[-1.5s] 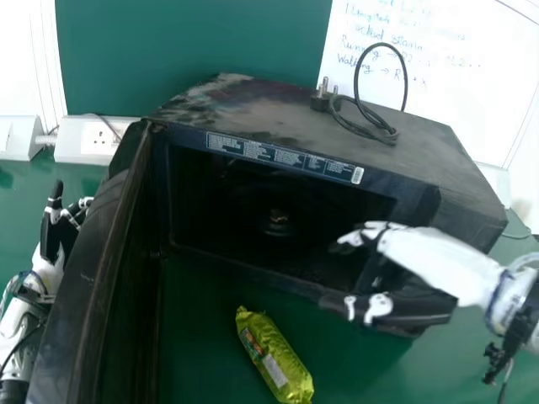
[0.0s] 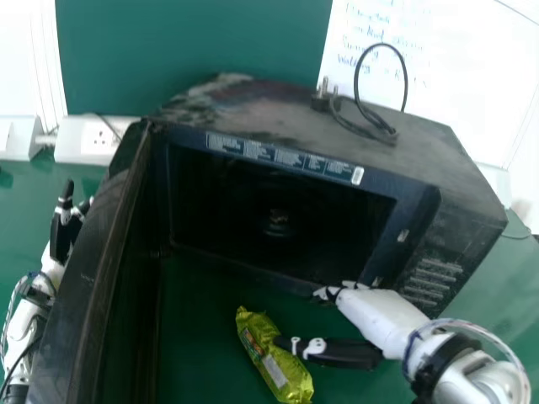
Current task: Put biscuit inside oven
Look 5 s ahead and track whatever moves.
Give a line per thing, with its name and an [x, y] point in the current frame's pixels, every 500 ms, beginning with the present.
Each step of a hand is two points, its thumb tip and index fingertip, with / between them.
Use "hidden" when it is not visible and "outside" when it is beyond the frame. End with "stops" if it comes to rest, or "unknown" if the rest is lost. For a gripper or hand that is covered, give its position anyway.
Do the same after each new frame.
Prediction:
yellow-green biscuit packet: [275, 357] [273, 357] [272, 358] [269, 359] [268, 359] [266, 360] [261, 361] [263, 359] [265, 357] [270, 356] [274, 352]
left robot hand: [69, 182]/[98, 200] [70, 181]/[99, 199] [71, 180]/[99, 198] [70, 178]/[100, 195] [69, 177]/[101, 194] [69, 177]/[102, 193] stops
right robot hand: [275, 340]/[310, 300] [255, 356]/[295, 316] [236, 371]/[280, 332] [236, 374]/[280, 338] [246, 375]/[286, 342] [246, 390]/[282, 346] [242, 389]/[279, 347] [245, 372]/[278, 340] [248, 356]/[278, 334] [249, 351]/[280, 332] [251, 346]/[285, 328]

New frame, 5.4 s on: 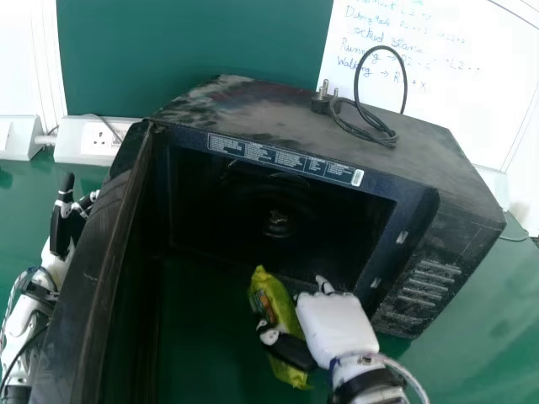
yellow-green biscuit packet: [280, 327] [282, 303] [267, 267] [257, 247] [255, 230] [259, 217] [267, 206] [271, 201] [270, 202] [265, 207] [259, 212]
right robot hand: [259, 319]/[292, 301] [260, 293]/[295, 276] [248, 257]/[282, 240] [238, 235]/[271, 223] [239, 223]/[267, 210] [244, 210]/[271, 198] [251, 198]/[278, 187] [256, 193]/[283, 181] [256, 198]/[282, 182] [249, 213]/[278, 192] [242, 227]/[274, 202]

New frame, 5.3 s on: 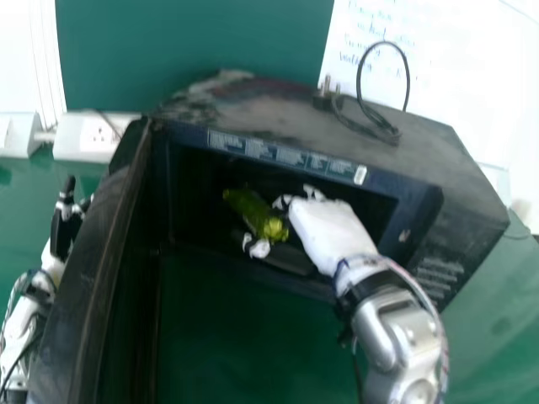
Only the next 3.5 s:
black microwave door: [105, 282] [105, 282] [105, 282] [119, 283] [187, 268] [266, 248] [282, 234] [282, 227]
left robot hand: [71, 178]/[99, 196] [72, 179]/[99, 198] [65, 177]/[99, 194] [63, 177]/[109, 194] [74, 189]/[128, 203] [90, 204]/[148, 214] [132, 224]/[179, 226] [162, 237]/[199, 233]
right robot hand: [238, 236]/[272, 208] [262, 217]/[297, 186] [406, 157]/[408, 128] [501, 142]/[497, 115] outside outside outside outside

